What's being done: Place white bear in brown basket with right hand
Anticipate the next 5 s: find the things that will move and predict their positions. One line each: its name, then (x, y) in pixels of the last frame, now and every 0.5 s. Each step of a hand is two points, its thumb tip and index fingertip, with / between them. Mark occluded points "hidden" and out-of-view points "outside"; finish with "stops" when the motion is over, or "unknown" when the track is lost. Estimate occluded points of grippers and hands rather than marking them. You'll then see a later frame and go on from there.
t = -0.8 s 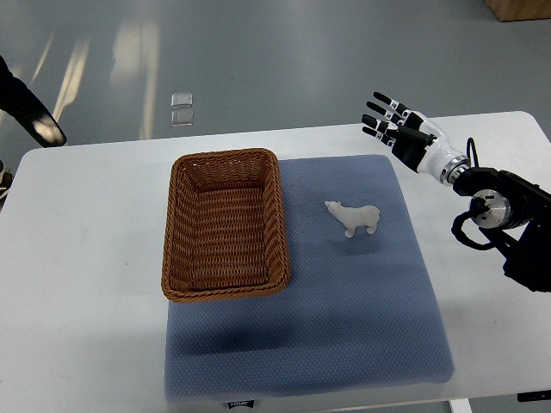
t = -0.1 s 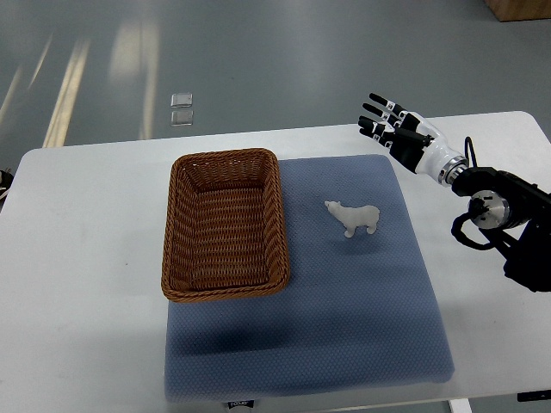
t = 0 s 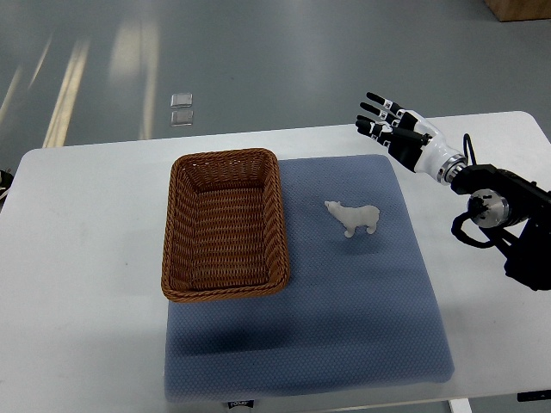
white toy bear: (354, 218) (354, 218) (354, 218) (354, 218) (353, 217) (346, 208) (329, 185) (245, 186) (189, 210) (190, 231) (195, 256)
right robot hand: (358, 129)/(368, 95) (335, 179)/(326, 127) (346, 219)/(318, 170) (356, 239)/(318, 192) (359, 231)/(328, 191) (351, 218)/(329, 190) (336, 194)/(317, 169) (255, 196)/(232, 171) (201, 221)/(175, 196) (202, 240)/(171, 215) (212, 189)/(184, 131)

